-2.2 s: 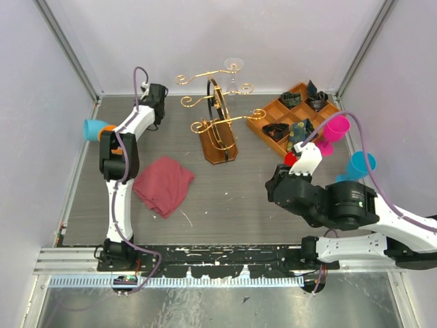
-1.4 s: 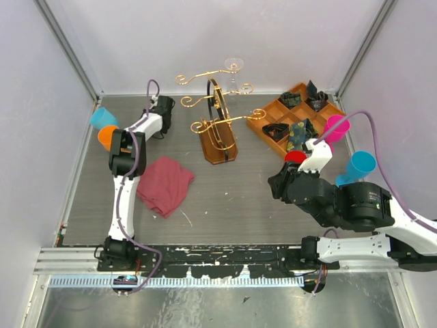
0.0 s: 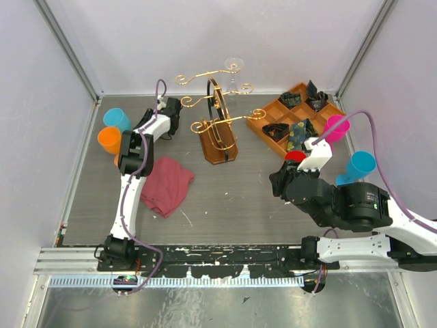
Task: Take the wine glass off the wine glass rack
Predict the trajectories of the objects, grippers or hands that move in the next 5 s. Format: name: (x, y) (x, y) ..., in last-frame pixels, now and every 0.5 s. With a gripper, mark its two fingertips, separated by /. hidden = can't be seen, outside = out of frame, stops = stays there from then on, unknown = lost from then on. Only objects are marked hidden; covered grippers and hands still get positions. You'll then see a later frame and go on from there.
robot's left gripper: (134, 130)/(138, 132) (134, 127)/(141, 131) (142, 119)/(156, 123) (137, 114)/(154, 112) (143, 85)/(159, 77) (140, 77)/(156, 67) (143, 88)/(158, 78) (146, 93)/(160, 83) (141, 94)/(157, 85) (139, 96)/(156, 87) (137, 97)/(154, 88)
robot's right gripper: (269, 175)/(281, 175) (267, 175)/(279, 175) (265, 175)/(277, 174) (256, 164)/(269, 165) (254, 105)/(266, 107) (249, 76)/(257, 78) (242, 70)/(248, 73) (241, 64)/(247, 68) (238, 62)/(242, 64) (240, 62)/(240, 62) (246, 63)/(246, 63)

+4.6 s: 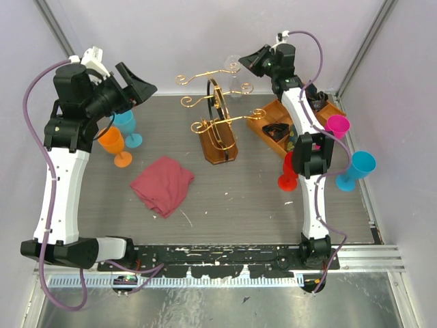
clear wine glass: (234, 79) (239, 82) (230, 76) (243, 70) (242, 84) (223, 101) (199, 117) (180, 126) (173, 129) (171, 132) (166, 139)
robot's left gripper: (138, 96)/(156, 87) (136, 97)/(153, 88) (136, 98)/(153, 89) (135, 99)/(153, 90) (132, 94)/(152, 85) (135, 83)/(158, 80) (152, 106)/(170, 105) (164, 107)/(177, 112) (170, 107)/(184, 112) (168, 102)/(180, 105) (158, 113)/(171, 115)
robot's right gripper: (240, 61)/(240, 61) (248, 63)/(248, 64) (239, 58)/(239, 59) (245, 51)/(245, 51) (277, 39)/(277, 39) (200, 129)/(200, 128) (183, 163)/(183, 163) (169, 166)/(169, 165) (163, 169)/(163, 168) (163, 171)/(163, 171) (175, 176)/(176, 155)

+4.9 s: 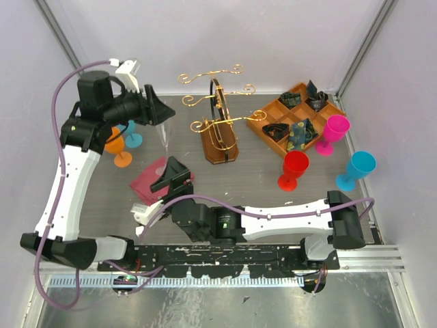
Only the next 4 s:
clear wine glass: (165, 137) (181, 161) (199, 175) (213, 176) (222, 177) (224, 180) stops
robot's left gripper: (161, 109)/(173, 111) (161, 127)/(174, 128) (197, 153)/(210, 160) (216, 153)/(229, 161) (219, 159)/(233, 167) (217, 159)/(238, 171) (202, 154)/(226, 166) (122, 92)/(152, 86) (139, 114)/(166, 112)
robot's right gripper: (172, 177)/(170, 157) (245, 123)/(280, 111) (255, 108)/(289, 103) (257, 106)/(290, 102) (254, 107)/(284, 103) (255, 107)/(286, 103) (258, 106)/(289, 104) (262, 101)/(290, 104) (270, 100)/(296, 104)

